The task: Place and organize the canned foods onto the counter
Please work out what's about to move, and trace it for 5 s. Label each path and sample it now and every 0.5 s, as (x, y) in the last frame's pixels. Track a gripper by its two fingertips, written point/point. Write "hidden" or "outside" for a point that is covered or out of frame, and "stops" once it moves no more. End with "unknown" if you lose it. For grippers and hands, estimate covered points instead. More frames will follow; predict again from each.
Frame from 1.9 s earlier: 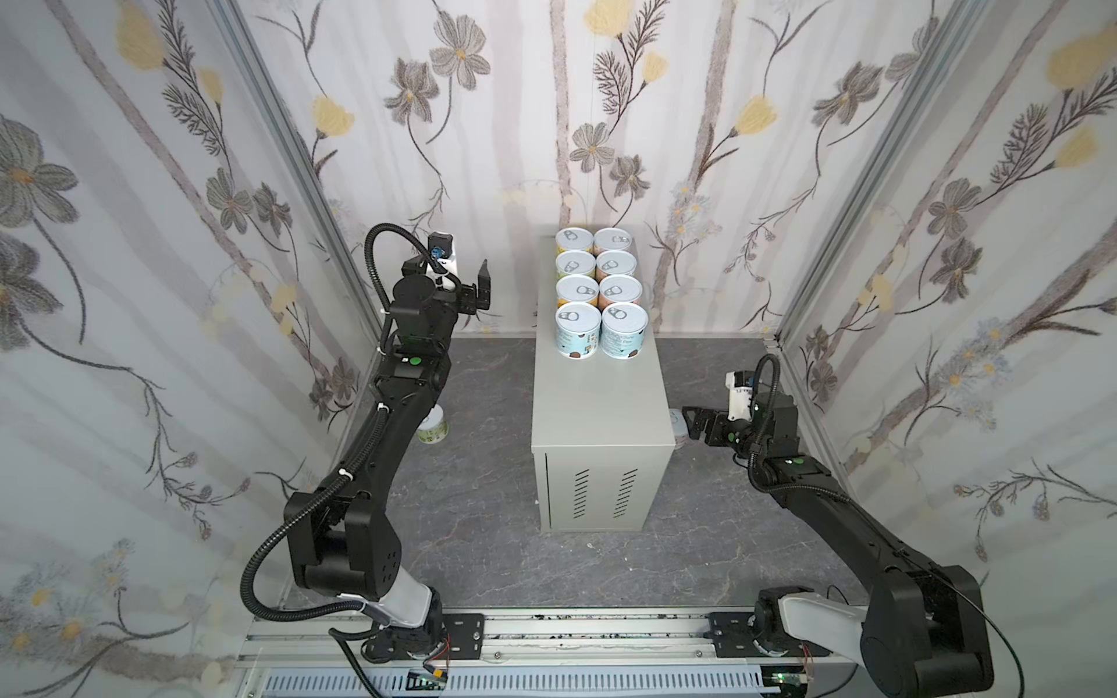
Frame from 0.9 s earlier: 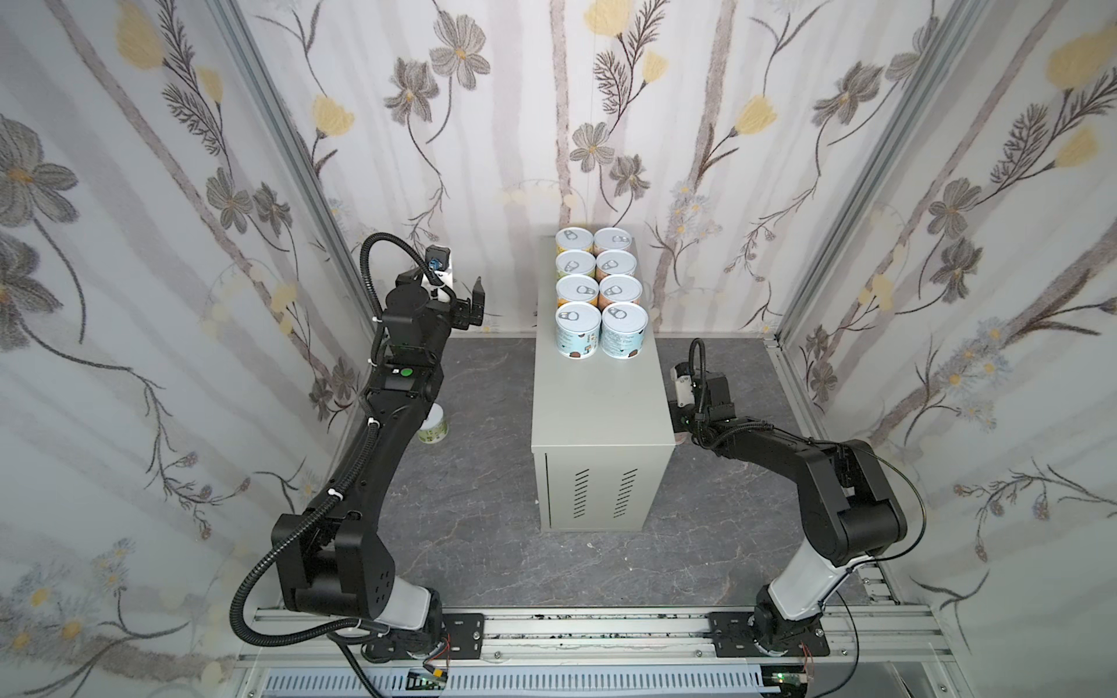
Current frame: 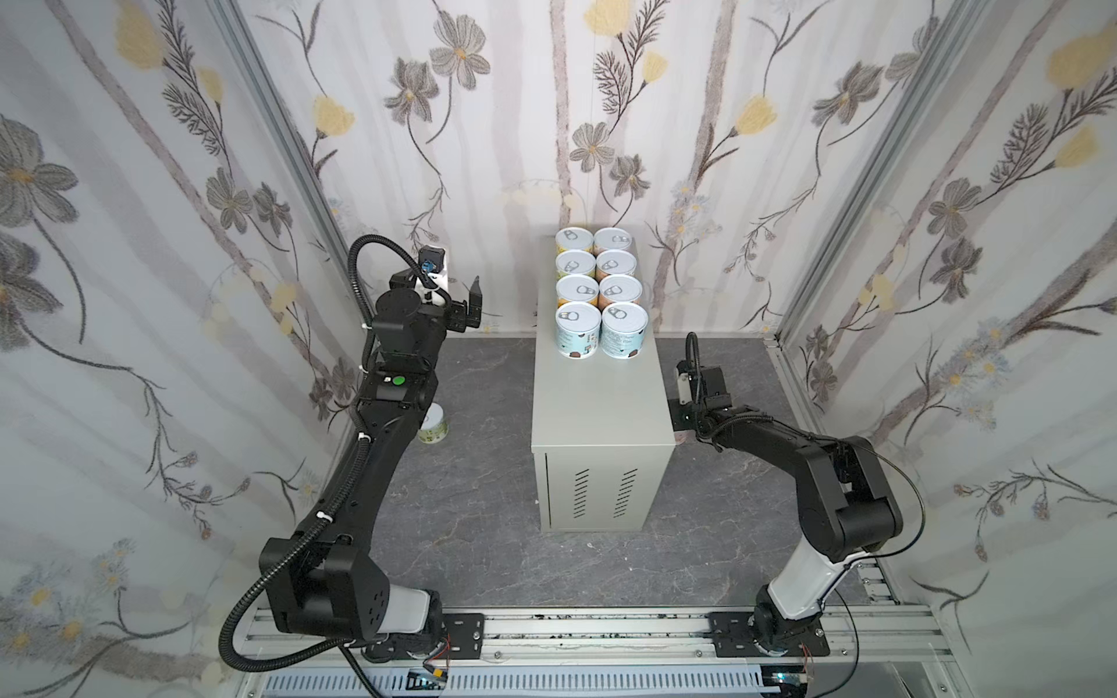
pink-labeled can: (674, 428) (674, 428) (679, 426) (717, 379) (709, 365) (655, 371) (638, 372) stops
robot's left gripper: (419, 268)/(474, 279) (419, 269)/(474, 280) (420, 277)/(474, 289) (424, 282)/(478, 296) (429, 289)/(483, 305) (428, 292)/(482, 311) (428, 301)/(482, 320) (427, 302)/(481, 321) (427, 303)/(482, 322) (428, 302)/(482, 322) (438, 303)/(490, 326)
robot's right gripper: (655, 411)/(693, 407) (657, 423)/(689, 419) (666, 422)/(694, 419) (699, 377)/(733, 373) (691, 366)/(727, 355) (635, 377)/(670, 357) (620, 380)/(653, 359) (614, 380)/(647, 359) (609, 385)/(648, 359) (628, 406)/(670, 377) (629, 402)/(667, 377)

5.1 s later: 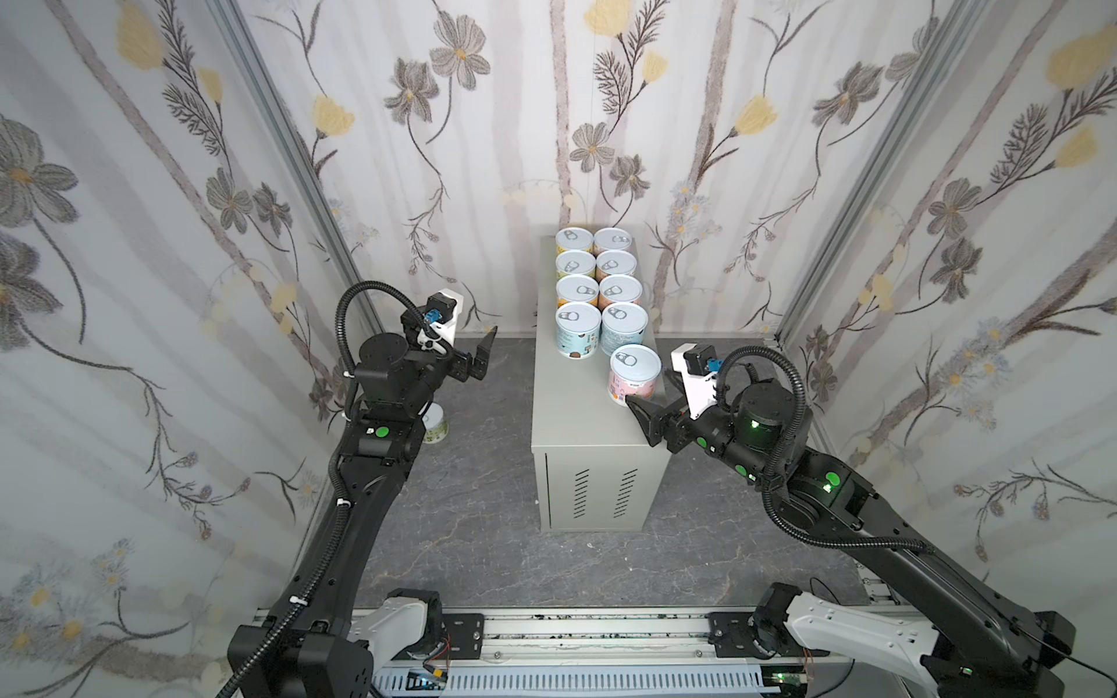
robot's left gripper: (442, 304)/(493, 328) (446, 304)/(496, 328) (446, 305)/(496, 328) (447, 305)/(497, 329) (438, 309)/(489, 330) (394, 340)/(446, 340) (389, 384)/(434, 373) (404, 408)/(444, 397) (405, 430)/(445, 418) (415, 427)/(445, 418) (406, 423)/(437, 415)
robot's right gripper: (627, 397)/(665, 373) (622, 389)/(657, 367) (620, 385)/(653, 364) (619, 385)/(651, 364) (616, 392)/(660, 364) (655, 396)/(701, 367) (697, 380)/(749, 361) (705, 364)/(755, 349) (698, 352)/(743, 336) stops

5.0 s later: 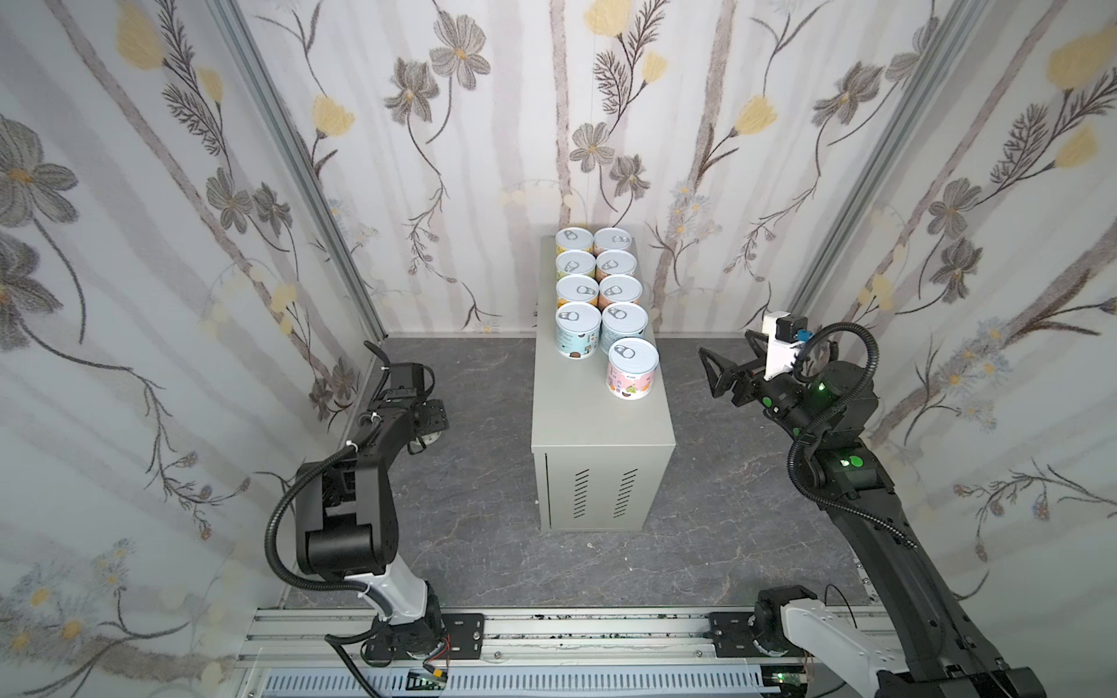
green-labeled can: (424, 424) (410, 370) (490, 372) (566, 374) (571, 376) (573, 379) (571, 379) (571, 379) (574, 378) (578, 376) (579, 371)
robot's left gripper: (408, 426)/(438, 418) (396, 373)/(435, 367) (478, 340)/(517, 350) (553, 363)/(588, 387) (559, 364)/(594, 389) (562, 362)/(599, 390) (544, 344)/(591, 377) (531, 377)/(568, 407) (543, 379)/(569, 406) (555, 375)/(576, 398) (554, 368)/(575, 390)
robot's right gripper: (701, 350)/(745, 334) (702, 324)/(746, 303) (701, 339)/(738, 301) (707, 372)/(737, 323) (687, 387)/(711, 340) (679, 391)/(702, 343) (672, 403)/(697, 358) (642, 403)/(669, 368) (627, 390)/(650, 365) stops

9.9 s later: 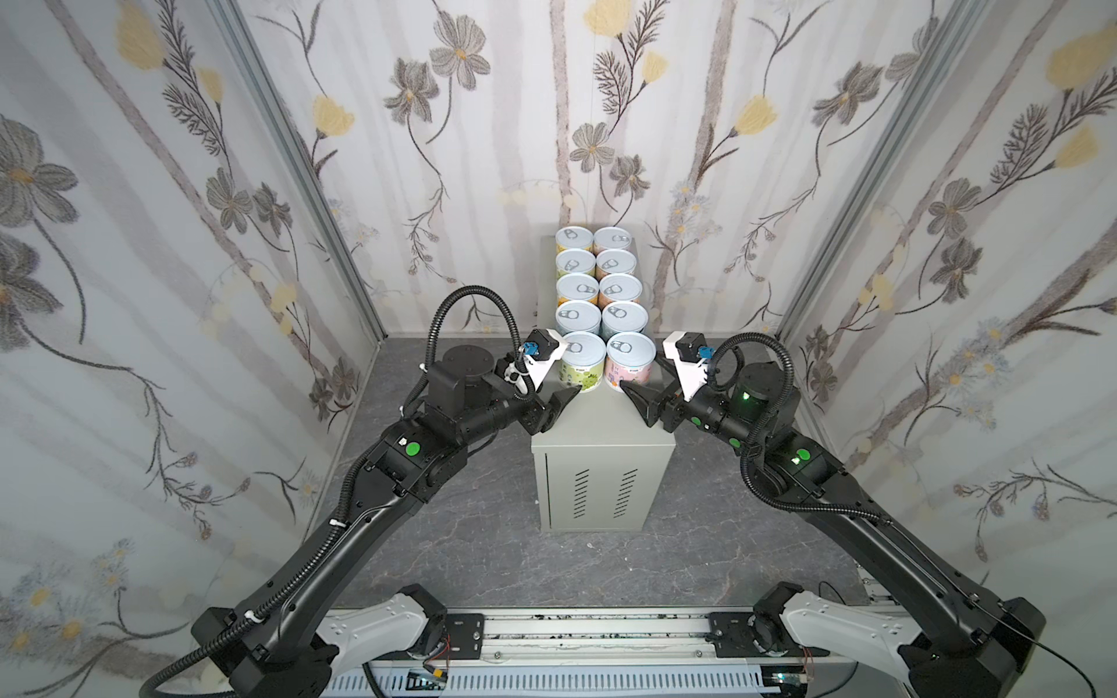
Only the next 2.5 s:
robot's left gripper: (553, 360)/(580, 388) (542, 353)/(577, 387) (504, 341)/(554, 375) (421, 390)/(475, 390) (387, 450)/(433, 430) (399, 447)/(444, 432)
robot's right gripper: (620, 384)/(650, 356) (621, 391)/(656, 356) (640, 398)/(678, 360) (715, 397)/(768, 386) (745, 431)/(796, 444) (743, 433)/(791, 445)

